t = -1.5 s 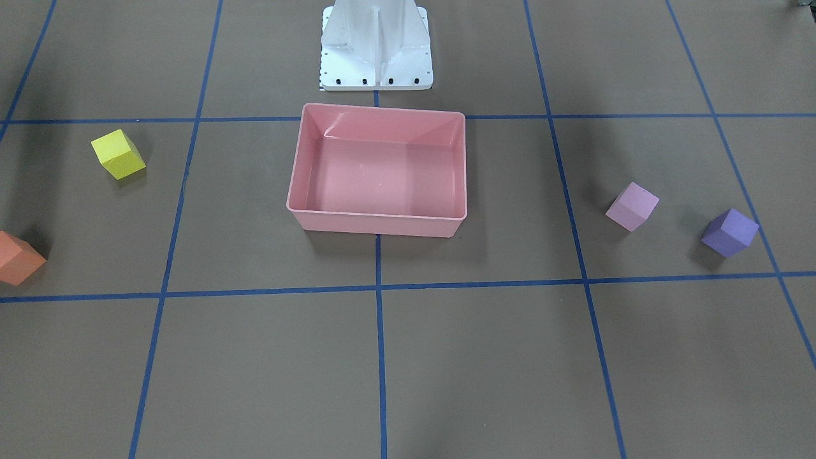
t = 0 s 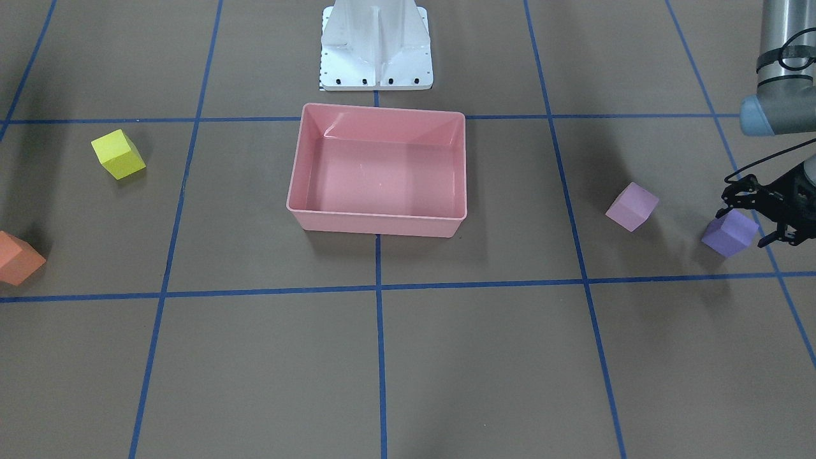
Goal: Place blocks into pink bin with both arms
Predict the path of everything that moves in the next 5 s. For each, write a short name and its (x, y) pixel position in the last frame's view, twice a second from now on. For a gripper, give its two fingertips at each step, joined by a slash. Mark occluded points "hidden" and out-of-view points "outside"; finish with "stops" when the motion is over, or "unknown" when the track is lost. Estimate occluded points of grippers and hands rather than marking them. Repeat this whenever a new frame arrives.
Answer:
purple block: (729, 233) (724, 236) (719, 238) (674, 228) (593, 205) (475, 191) (366, 185) stops
orange block: (15, 258) (15, 258) (15, 258) (15, 258) (15, 258) (15, 258) (15, 258) (15, 258) (15, 258) (44, 240) (80, 216)
robot's left gripper: (759, 244)/(719, 217) (749, 244)/(712, 217) (732, 248)/(706, 229) (695, 238)/(667, 223) (544, 196)/(517, 185) (425, 161)/(398, 151) (415, 154)/(376, 139) (416, 154)/(376, 140) (416, 156)/(377, 142) (417, 154)/(377, 140) (470, 156)/(430, 139)
robot's right gripper: outside outside outside outside outside outside outside (11, 244)/outside (32, 243)/outside (37, 249)/(3, 264) (72, 236)/(40, 241)

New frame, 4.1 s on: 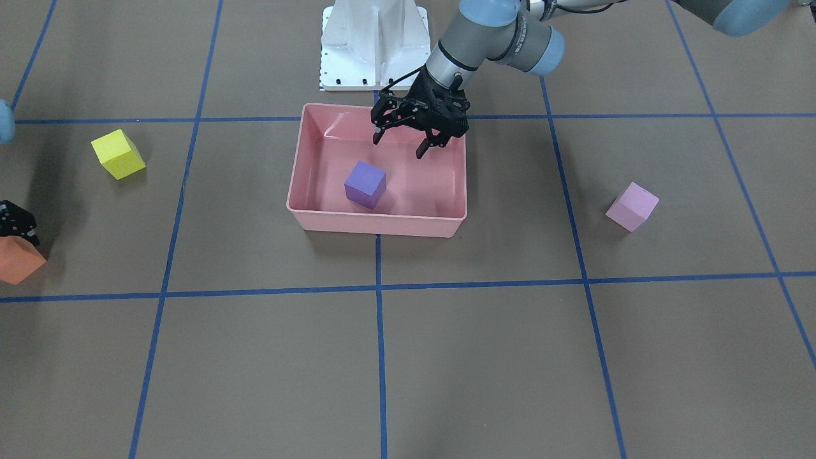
orange block: (15, 258) (52, 234) (89, 211) (161, 184) (266, 154) (364, 127) (378, 137) (391, 148) stops
robot's left gripper: (416, 156)/(377, 142) (420, 153)/(380, 137) (493, 160)/(454, 143) (591, 179)/(551, 156) (651, 205)/(610, 179) (690, 221)/(649, 194) (696, 224)/(653, 199) (694, 227)/(650, 204) (669, 217)/(628, 195) (655, 211)/(617, 188) (651, 214)/(613, 192)
robot's right gripper: (36, 244)/outside (42, 248)/(8, 262) (86, 227)/(56, 230) (188, 180)/(160, 175) (309, 143)/(280, 134) (385, 131)/(352, 120) (353, 131)/(308, 119) (274, 137)/(221, 130) (210, 135)/(153, 133) (156, 134)/(95, 135) (105, 138)/(40, 143)

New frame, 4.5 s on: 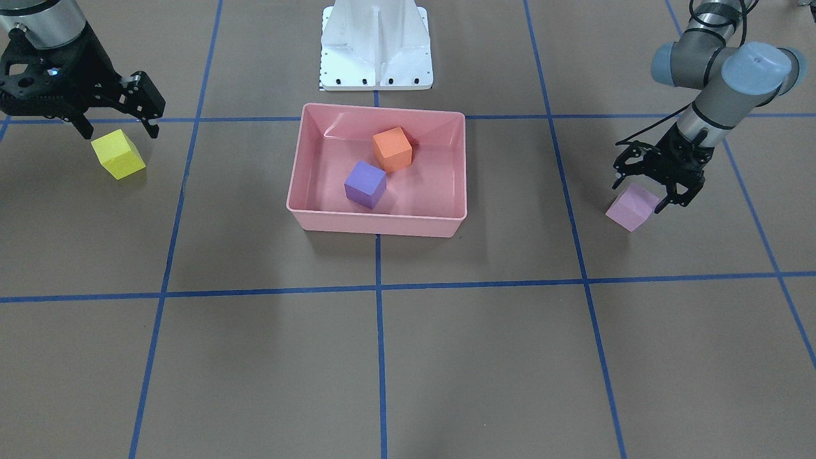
light pink block: (632, 207) (619, 199) (606, 192) (593, 185) (499, 172) (410, 160) (407, 173) stops
robot's left gripper: (655, 211)/(616, 188) (651, 214)/(613, 192) (637, 216)/(611, 201) (604, 195)/(578, 179) (501, 157)/(474, 142) (429, 141)/(390, 124) stops
robot's right gripper: (155, 135)/(93, 135) (101, 139)/(36, 143) (51, 142)/outside (21, 169)/outside (21, 178)/outside (46, 181)/outside (108, 168)/(60, 182) (123, 150)/(76, 163) (127, 140)/(82, 154) (134, 142)/(90, 156) (133, 148)/(105, 158)

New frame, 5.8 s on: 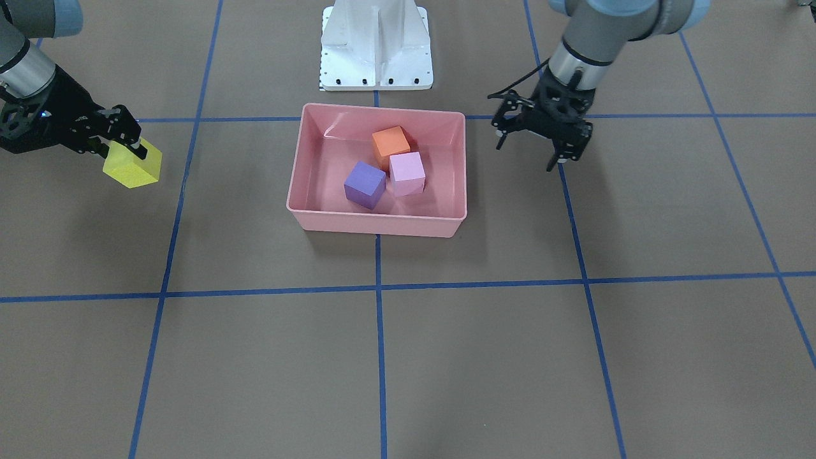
yellow block: (133, 162) (175, 157) (268, 132) (329, 131) (344, 144) stops
robot's left gripper: (546, 168)/(501, 148) (699, 182)/(651, 155) (791, 190)/(740, 161) (798, 190)/(747, 163) outside/(768, 169) outside outside outside outside outside outside
robot's right gripper: (145, 156)/(120, 162) (210, 150)/(184, 149) (309, 126)/(283, 122) (334, 113)/(299, 105) (308, 116)/(261, 106) (211, 140)/(153, 136) (65, 169)/outside outside outside outside outside

